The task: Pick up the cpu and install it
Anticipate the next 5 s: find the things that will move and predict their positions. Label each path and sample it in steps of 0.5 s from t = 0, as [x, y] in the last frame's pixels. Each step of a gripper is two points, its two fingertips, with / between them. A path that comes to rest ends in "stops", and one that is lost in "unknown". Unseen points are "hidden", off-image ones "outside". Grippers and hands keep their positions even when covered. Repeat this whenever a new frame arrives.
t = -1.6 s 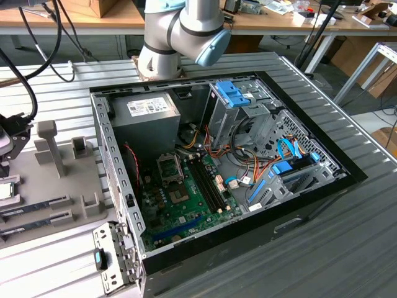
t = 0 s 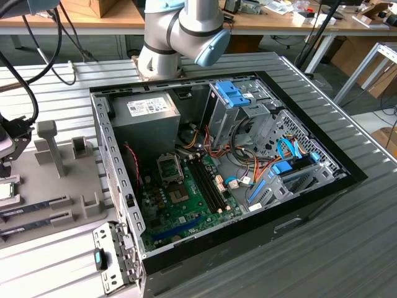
gripper: [7, 174]/[7, 174] [7, 174]/[7, 174] [7, 174]/[7, 174] [8, 174]/[7, 174] [8, 175]/[8, 175] [9, 175]/[8, 175] [9, 175]/[8, 175] [9, 175]/[8, 175] [16, 174]/[1, 177] [23, 172]/outside [23, 172]/outside

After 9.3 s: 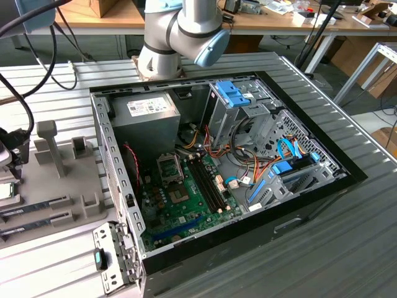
gripper: [18, 176]/outside [18, 177]/outside [19, 178]/outside [19, 178]/outside [19, 179]/outside [20, 180]/outside [20, 180]/outside [18, 182]/outside [16, 185]/outside stops

